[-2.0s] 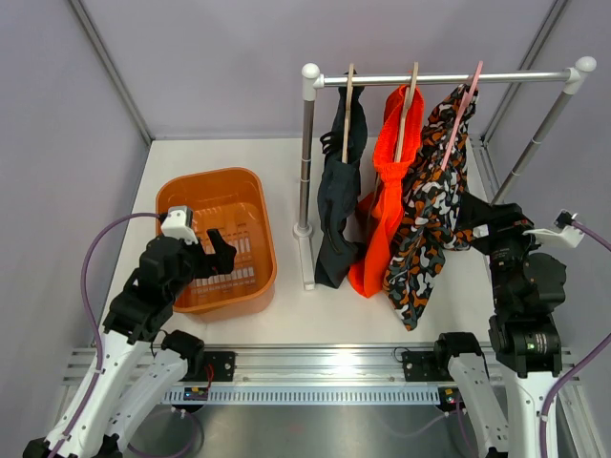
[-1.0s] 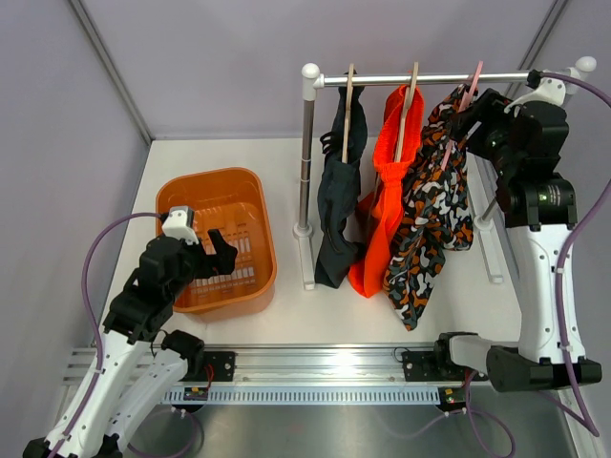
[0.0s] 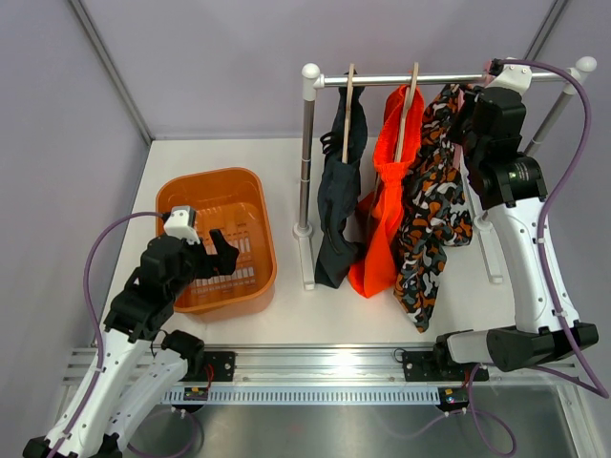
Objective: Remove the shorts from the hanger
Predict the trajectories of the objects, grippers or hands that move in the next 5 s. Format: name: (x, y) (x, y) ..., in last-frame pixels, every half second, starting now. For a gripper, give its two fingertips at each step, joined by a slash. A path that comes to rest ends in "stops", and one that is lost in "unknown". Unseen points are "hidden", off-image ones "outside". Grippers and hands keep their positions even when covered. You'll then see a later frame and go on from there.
camouflage shorts: (432, 207) (436, 210) (445, 226) (448, 258) (407, 285) (377, 289) (365, 275) (342, 274) (327, 272) (318, 273) (314, 274)
pink hanger: (464, 126) (473, 131) (490, 160) (496, 213) (447, 244) (425, 227) (391, 200) (345, 190) (318, 192) (301, 198) (292, 203)
orange shorts: (387, 196) (387, 196) (387, 197) (385, 198) (387, 187) (389, 179) (387, 185) stops
dark grey shorts: (340, 191) (340, 191) (340, 191) (340, 191) (336, 188) (338, 183) (339, 181) (342, 179) (347, 179) stops
robot's left gripper: (204, 252)/(237, 250) (205, 252)/(238, 250) (208, 252)/(240, 252) (222, 245)/(252, 251) (232, 189)/(255, 210) (241, 191)/(258, 222) (243, 191)/(260, 220) (253, 198)/(278, 217) (243, 199)/(277, 209) (238, 193)/(272, 199) (237, 190)/(272, 192)
robot's right gripper: (462, 116)/(463, 117) (471, 119)/(472, 120) (490, 151)/(491, 151) (482, 195)/(483, 195) (433, 252)/(434, 250) (413, 227)/(413, 225) (381, 196)/(382, 195) (340, 188)/(341, 187) (310, 187)/(311, 186) (294, 192)/(295, 192) (282, 198)/(284, 197)

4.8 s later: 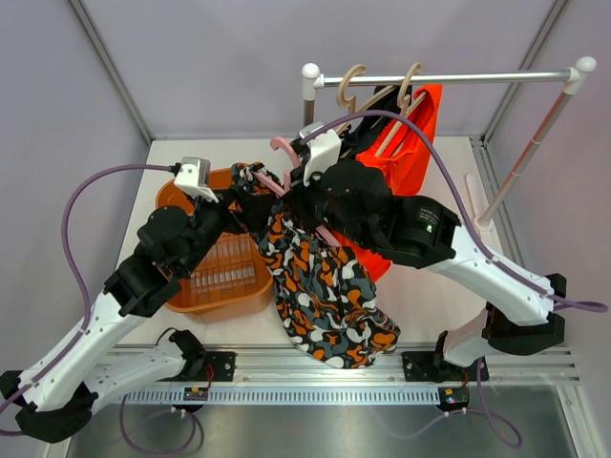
camouflage shorts: (315, 274) (311, 275) (320, 284) (336, 305) (339, 315) (313, 292) (207, 199) (187, 193) (202, 227) (203, 238) (203, 242)
pink hanger: (294, 201) (288, 205) (299, 221) (319, 220) (315, 197) (334, 164) (355, 182) (379, 195) (456, 192) (492, 198) (514, 206)
orange shorts: (389, 185) (389, 187) (389, 185) (387, 188) (387, 190) (385, 193) (384, 202) (386, 202) (397, 199) (405, 198) (411, 198)
dark grey shorts: (349, 179) (349, 179) (348, 179) (340, 179) (343, 181) (344, 187) (345, 192) (346, 193) (360, 194) stops
beige hanger: (350, 115) (350, 115) (350, 116) (350, 117) (353, 118) (355, 118) (355, 117) (356, 116) (361, 116) stops
robot's left gripper: (239, 190)/(273, 194) (245, 194)/(260, 193) (233, 192)/(233, 192) (240, 194)/(241, 194) (292, 216)/(292, 216) (275, 201)/(275, 201) (87, 64)/(87, 64) (129, 57)/(129, 57) (208, 147)/(208, 147) (226, 221)/(226, 221) (241, 255)/(242, 254)
robot's right gripper: (286, 196)/(287, 195) (279, 201)/(281, 201) (293, 222)/(294, 221) (320, 213)/(322, 212) (313, 179)/(315, 178) (333, 129)/(335, 129) (356, 151)/(358, 151) (384, 165)/(385, 165) (456, 163)/(458, 163) (490, 172)/(491, 172) (509, 182)/(511, 182)

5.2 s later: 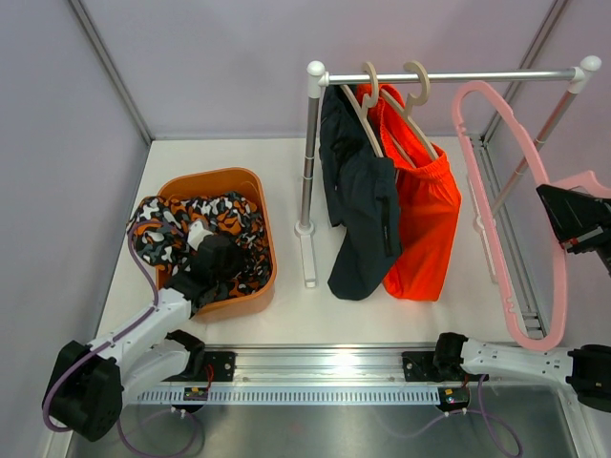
pink hanger: (525, 210) (517, 213) (462, 219) (454, 203) (460, 178) (458, 152) (460, 135) (464, 132) (469, 136) stops
robot's left gripper: (239, 259)/(248, 252) (228, 240)/(252, 223) (211, 212)/(240, 200) (205, 210)/(234, 200) (206, 209)/(236, 201) (209, 207)/(239, 202) (210, 207)/(241, 202) (214, 207)/(245, 202) stops
robot's right gripper: (540, 183)/(541, 183) (522, 181)/(524, 182) (457, 186)/(459, 186) (448, 174)/(450, 174) (461, 148)/(463, 148) (457, 126)/(458, 126) (464, 105)/(465, 105) (465, 108)/(467, 109) (463, 118)/(473, 120) (475, 133)/(496, 139) (446, 139)/(468, 140)

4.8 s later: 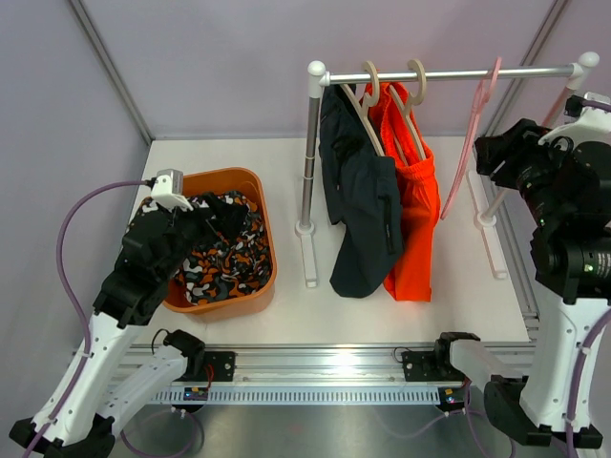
orange shorts: (406, 196) (406, 196) (406, 196) (401, 185) (410, 189) (431, 234) (448, 264) (412, 278) (364, 279) (352, 272) (346, 267)
beige hanger: (406, 120) (406, 120) (406, 120) (408, 115) (421, 125) (444, 163) (474, 219) (481, 260) (406, 215) (348, 204) (328, 199)
dark grey shorts: (361, 194) (361, 194) (361, 194) (361, 194) (361, 194) (361, 194) (358, 200) (352, 198) (357, 188) (363, 181) (381, 172)
robot's left gripper: (215, 209)/(246, 206) (216, 210)/(247, 208) (216, 210)/(248, 208) (216, 211)/(248, 209) (219, 211)/(251, 211) (232, 204)/(263, 209) (269, 197)/(295, 209) (274, 192)/(300, 208) (212, 174)/(245, 185) (258, 181)/(292, 189) (262, 188)/(295, 197)
robot's right gripper: (478, 139)/(501, 144) (405, 137)/(427, 136) (398, 121)/(420, 120) (404, 116)/(405, 116) (414, 121)/(414, 121) (441, 156)/(441, 156) (463, 210)/(463, 210) (468, 253)/(468, 253) (391, 210)/(391, 210) (342, 206)/(342, 206) (327, 196)/(327, 196)

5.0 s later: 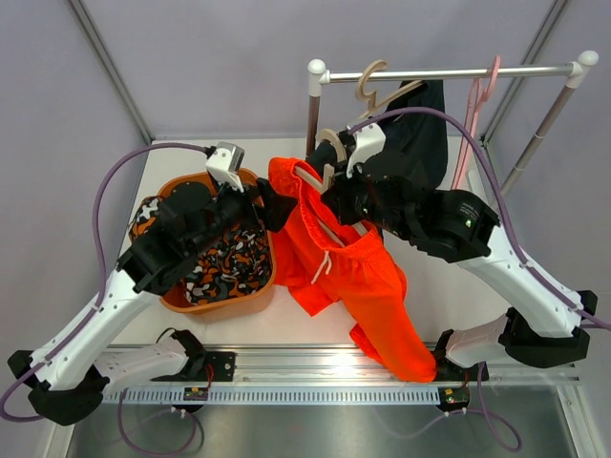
orange shorts: (346, 267) (339, 269) (337, 270) (338, 275) (344, 279) (349, 281) (353, 284) (353, 286) (351, 306) (328, 305) (162, 156)
beige hanger: (327, 198) (313, 199) (308, 200) (311, 215) (324, 223) (333, 228) (337, 225) (334, 204) (328, 186) (341, 180) (369, 188)
dark grey shorts: (382, 172) (382, 172) (375, 172) (372, 173) (371, 176) (370, 177) (369, 178) (365, 181) (364, 183) (362, 187) (351, 197)
robot's left gripper: (263, 189)/(296, 199) (269, 194)/(300, 203) (278, 196)/(280, 196) (261, 188)/(261, 188) (264, 185)/(264, 185) (261, 177)/(261, 177) (270, 179)/(270, 179) (292, 206)/(292, 206) (321, 258)/(321, 258) (303, 235)/(303, 235) (50, 68)/(51, 68)
robot's right gripper: (326, 195)/(326, 195) (312, 197)/(312, 197) (308, 201)/(308, 201) (311, 220)/(311, 220) (327, 223)/(327, 223) (331, 228)/(331, 228) (338, 225)/(338, 225) (339, 200)/(339, 200) (328, 173)/(328, 173) (338, 157)/(338, 157) (377, 164)/(377, 164)

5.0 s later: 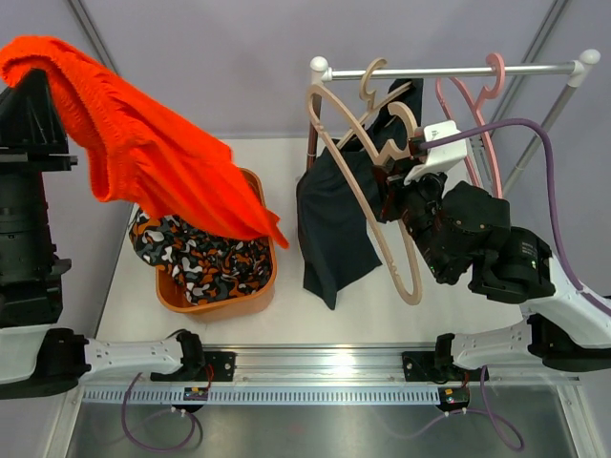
orange shorts: (151, 146) (212, 217) (216, 221) (218, 236) stops
beige hanger: (370, 189) (394, 195) (413, 200) (453, 204) (487, 211) (457, 191) (445, 152) (439, 136) (448, 143) (446, 134) (445, 135)
robot's left gripper: (41, 68)/(42, 68) (215, 127)/(215, 127) (190, 131)/(190, 131) (212, 205)/(241, 194) (216, 198)/(246, 188) (216, 190)/(247, 185) (215, 191)/(247, 189) (217, 193)/(249, 193) (220, 196)/(252, 196) stops
robot's right gripper: (379, 164)/(379, 164) (396, 173)/(396, 173) (408, 181)/(408, 181) (452, 177)/(452, 177) (491, 190)/(491, 190) (447, 170)/(447, 170) (450, 120)/(450, 120) (435, 113)/(435, 113) (439, 124)/(453, 126) (442, 138)/(458, 139) (362, 131)/(386, 131)

